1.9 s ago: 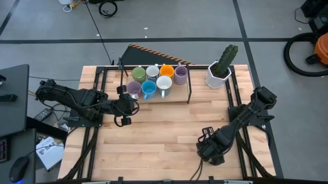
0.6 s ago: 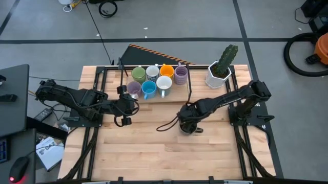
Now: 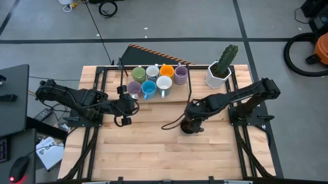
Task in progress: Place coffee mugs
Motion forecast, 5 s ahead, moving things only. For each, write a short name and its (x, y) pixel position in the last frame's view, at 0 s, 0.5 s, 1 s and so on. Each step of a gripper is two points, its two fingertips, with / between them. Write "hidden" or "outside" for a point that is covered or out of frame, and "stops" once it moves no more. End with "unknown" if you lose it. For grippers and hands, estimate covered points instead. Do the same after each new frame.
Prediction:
dark green mug: (187, 127) (187, 127) (187, 128) (187, 129) (188, 129) (188, 129) (188, 129) (187, 130) (185, 125) (180, 111) (180, 98)
robot's right gripper: (193, 121)/(195, 117) (203, 125)/(205, 121) (197, 136)/(199, 133) (192, 143)/(194, 140) (190, 143)/(189, 139) (193, 139)/(191, 134) (193, 138)/(191, 132) (194, 141)/(191, 134) (192, 134)/(191, 132) (185, 118)/(184, 117) (184, 106)/(183, 105)

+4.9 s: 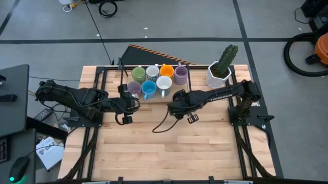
dark green mug: (180, 99) (181, 91) (181, 87) (180, 86) stops
robot's left gripper: (139, 100)/(140, 106) (139, 100)/(140, 106) (139, 100)/(140, 106) (139, 100)/(140, 106) (139, 100)/(140, 106) (139, 100)/(140, 106) (139, 100)/(140, 106) (139, 100)/(140, 106) (139, 100)/(140, 107) (137, 105)/(138, 112) (132, 109)/(131, 115)
robot's right gripper: (184, 108)/(183, 106) (184, 100)/(184, 99) (185, 95)/(184, 94) (184, 94)/(183, 92) (184, 93)/(183, 90) (184, 93)/(182, 90) (182, 92)/(181, 88) (183, 90)/(181, 86) (183, 93)/(182, 89) (187, 100)/(188, 96) (188, 107)/(188, 103)

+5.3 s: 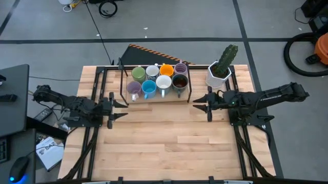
robot's left gripper: (128, 107)/(128, 114) (126, 108)/(126, 114) (124, 113)/(123, 119) stops
robot's right gripper: (192, 105)/(192, 101) (198, 100)/(199, 97) (204, 94)/(205, 91) stops

